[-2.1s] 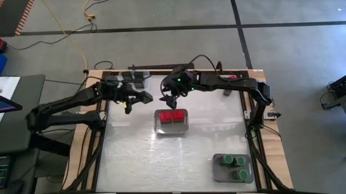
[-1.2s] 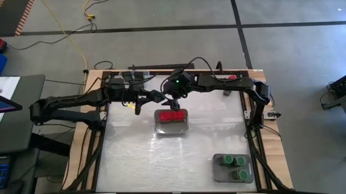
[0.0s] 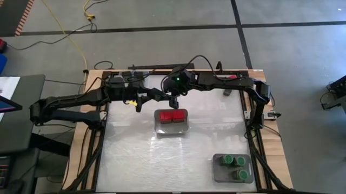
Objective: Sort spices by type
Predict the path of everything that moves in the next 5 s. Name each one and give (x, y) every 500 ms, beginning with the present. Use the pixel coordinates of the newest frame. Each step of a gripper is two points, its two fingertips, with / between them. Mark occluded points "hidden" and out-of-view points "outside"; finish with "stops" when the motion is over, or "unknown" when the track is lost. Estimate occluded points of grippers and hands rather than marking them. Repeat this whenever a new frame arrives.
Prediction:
black-lidded spice jar: (156, 94) (160, 90) (165, 85) (169, 80) (168, 82) (169, 82) (169, 82) (169, 82) (169, 82) (176, 84) (185, 87)
black-lidded spice jar: (139, 82) (139, 82) (139, 82) (139, 82) (139, 82) (137, 82) (134, 82) (130, 82) (128, 82) stops
robot's left gripper: (153, 90)/(154, 96) (152, 89)/(153, 95) (142, 73)/(147, 78) (147, 77)/(153, 77) (146, 80)/(152, 80) (142, 79)/(148, 79) (138, 80)/(145, 80) (135, 80)/(142, 81) (132, 81)/(139, 81) (135, 83)/(141, 84) (144, 72)/(150, 74)
robot's right gripper: (160, 99)/(160, 94) (171, 87)/(172, 83) (172, 86)/(173, 82) (172, 86)/(174, 82) (172, 89)/(173, 85) (172, 89)/(174, 85) (173, 89)/(174, 85) (173, 89)/(174, 85) (173, 89)/(174, 85) (173, 89)/(175, 85) (185, 90)/(187, 86)

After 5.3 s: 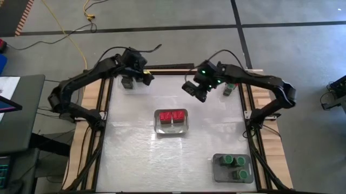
black-lidded spice jar: (190, 88) (182, 92) (176, 95) (175, 93) (173, 93) (173, 93) (174, 94) (174, 94) (174, 94) (168, 91) (152, 84)
robot's left gripper: (149, 74)/(153, 77) (162, 80)/(162, 88) (164, 85)/(164, 94) (166, 87)/(165, 95) (170, 88)/(170, 96) (172, 88)/(172, 96) (173, 88)/(173, 94) (173, 89)/(173, 94) (173, 89)/(173, 94) (172, 89)/(172, 94) (151, 76)/(152, 81)
robot's right gripper: (194, 94)/(195, 90) (182, 100)/(183, 96) (179, 100)/(181, 96) (179, 99)/(180, 93) (178, 98)/(178, 93) (178, 99)/(179, 93) (179, 99)/(179, 94) (179, 99)/(179, 94) (179, 99)/(179, 93) (179, 99)/(180, 90) (185, 93)/(189, 85)

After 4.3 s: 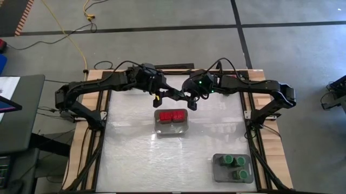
black-lidded spice jar: (174, 94) (158, 87) (143, 79) (138, 78) (138, 79) stops
robot's left gripper: (173, 89)/(173, 94) (162, 82)/(162, 87) (138, 73)/(139, 77) (136, 73)/(136, 77) (139, 76)/(140, 80) (139, 78)/(140, 82) (140, 78)/(141, 82) (140, 77)/(141, 82) (140, 76)/(141, 82) (136, 67)/(139, 74) (132, 63)/(135, 70)
robot's right gripper: (179, 99)/(180, 92) (183, 92)/(186, 84) (185, 92)/(188, 85) (183, 88)/(187, 81) (184, 88)/(188, 81) (184, 88)/(188, 82) (184, 88)/(188, 82) (184, 88)/(188, 82) (184, 88)/(188, 82) (186, 84)/(191, 78) (202, 83)/(208, 78)

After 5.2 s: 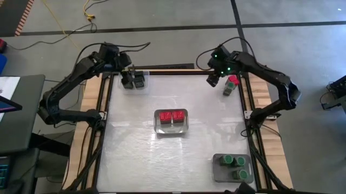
green-lidded spice jar: (229, 89) (229, 89) (229, 89) (229, 89) (229, 89) (228, 88) (224, 89) (220, 110) (216, 140) (221, 158) (225, 168)
robot's left gripper: (131, 63)/(135, 70) (132, 64)/(135, 71) (131, 65)/(134, 72) (131, 66)/(134, 73) (131, 66)/(134, 73) (130, 67)/(134, 74) (134, 76)/(137, 83) (142, 90)/(144, 97) (144, 96)/(145, 104) stops
robot's right gripper: (208, 79)/(214, 73) (223, 83)/(227, 75) (226, 88)/(229, 80) (228, 89)/(231, 81) (231, 90)/(233, 83) (230, 90)/(232, 84) (226, 90)/(229, 84) (225, 110)/(228, 103) (223, 140)/(224, 131) (224, 165)/(224, 155) (232, 179)/(232, 169)

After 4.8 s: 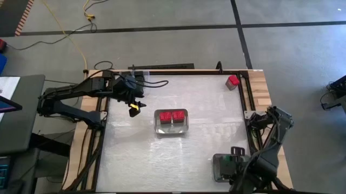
robot's right gripper: (229, 175)/(229, 165) (232, 181)/(231, 171) (232, 177)/(232, 168) (231, 178)/(231, 169) (232, 178)/(232, 168) (231, 176)/(231, 167) (232, 177)/(232, 167) (232, 176)/(231, 166) (232, 176)/(231, 166) (232, 176)/(231, 165) (234, 175)/(233, 163)

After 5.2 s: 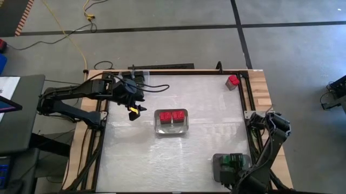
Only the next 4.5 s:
robot's left gripper: (145, 101)/(146, 108) (145, 101)/(146, 108) (145, 101)/(146, 108) (145, 101)/(146, 109) (144, 97)/(144, 105) (134, 82)/(136, 90) (127, 85)/(129, 92) (132, 86)/(134, 92) (137, 89)/(139, 96) (138, 90)/(140, 96)
robot's right gripper: (235, 177)/(233, 165) (223, 173)/(225, 161) (195, 147)/(200, 137) (183, 129)/(190, 119) (180, 110)/(191, 100) (191, 84)/(203, 80) (212, 72)/(224, 68) (229, 77)/(239, 72) (228, 81)/(238, 77) (229, 82)/(237, 79)

